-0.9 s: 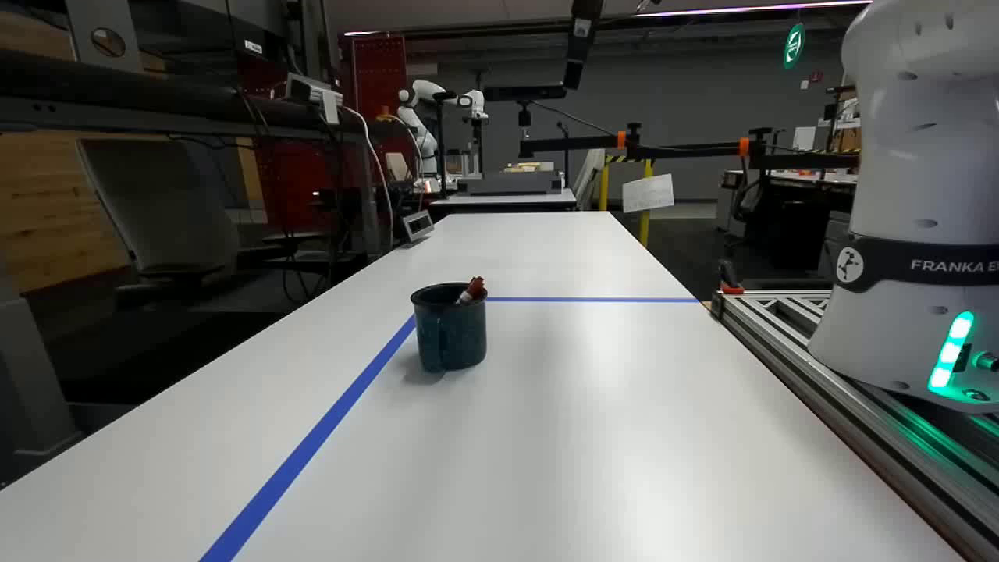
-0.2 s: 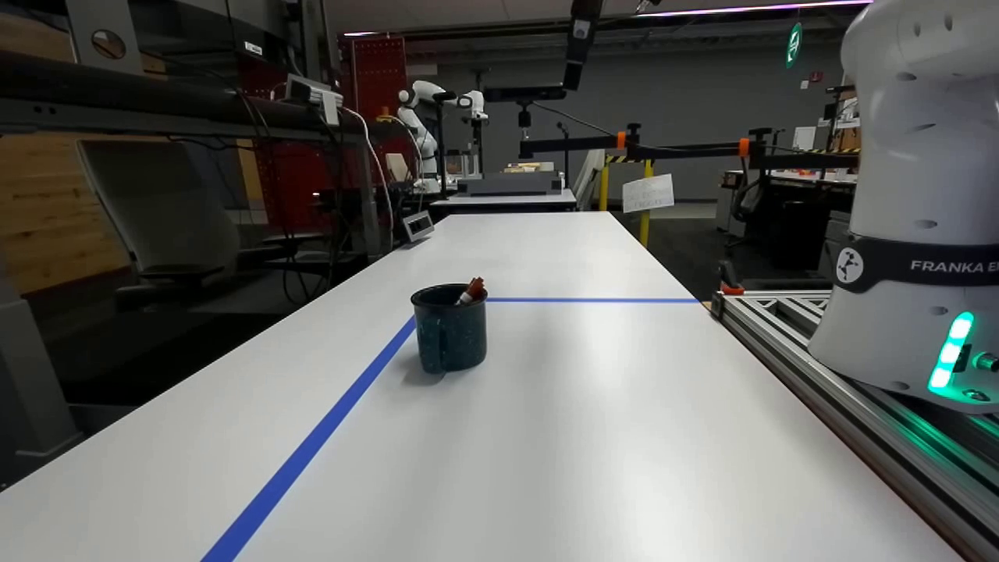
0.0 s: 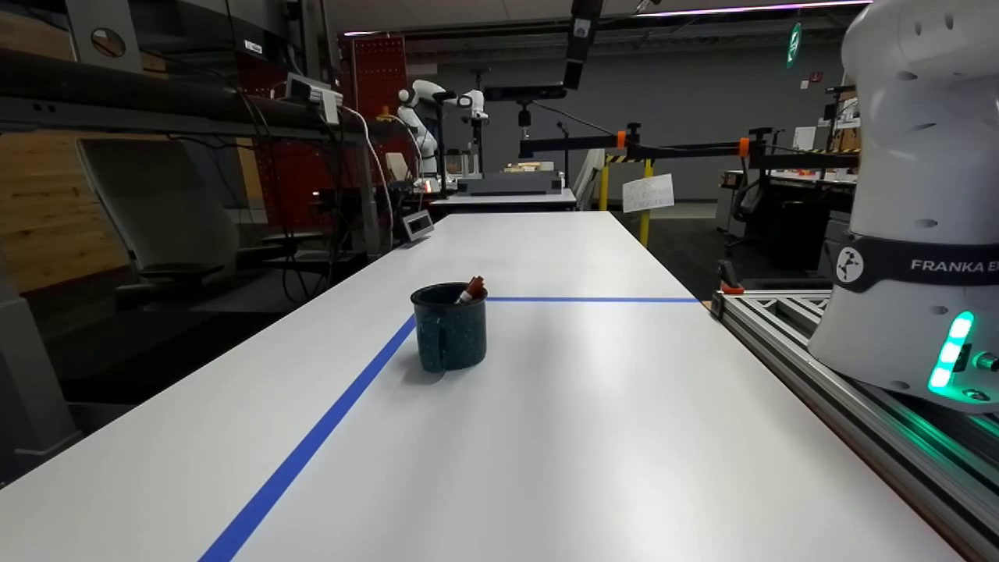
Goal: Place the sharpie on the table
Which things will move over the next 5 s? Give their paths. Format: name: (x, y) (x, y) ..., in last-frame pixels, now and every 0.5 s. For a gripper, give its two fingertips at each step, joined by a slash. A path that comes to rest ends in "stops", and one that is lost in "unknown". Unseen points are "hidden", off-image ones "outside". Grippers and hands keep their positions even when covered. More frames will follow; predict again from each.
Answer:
gripper: (569, 89)/(575, 64) (568, 108)/(573, 86) (533, 148)/(545, 132) (507, 157)/(522, 142) (490, 170)/(512, 157) (455, 194)/(476, 186) (435, 225)/(452, 221) (443, 243)/(453, 243) (453, 254)/(459, 256) (461, 269)/(466, 273) (463, 279)/(468, 284)

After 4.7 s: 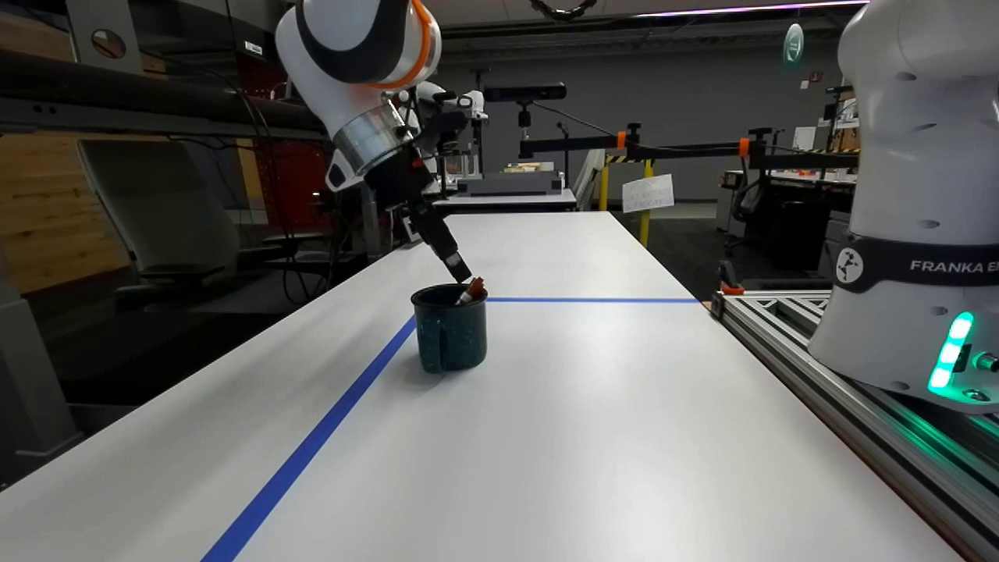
red marker: (454, 308) (454, 308) (454, 308) (454, 308) (454, 307) (453, 305) (456, 286) (459, 267) (471, 271) (494, 306) (507, 323)
gripper: (461, 273)/(466, 277) (463, 281)/(468, 286) (463, 287)/(468, 292) (465, 291)/(468, 294) (466, 292)/(470, 297) (466, 292)/(468, 295) (461, 241)/(463, 241) (462, 218)/(465, 221) (485, 261)/(486, 266) (509, 296)/(510, 299) (528, 306)/(532, 311)

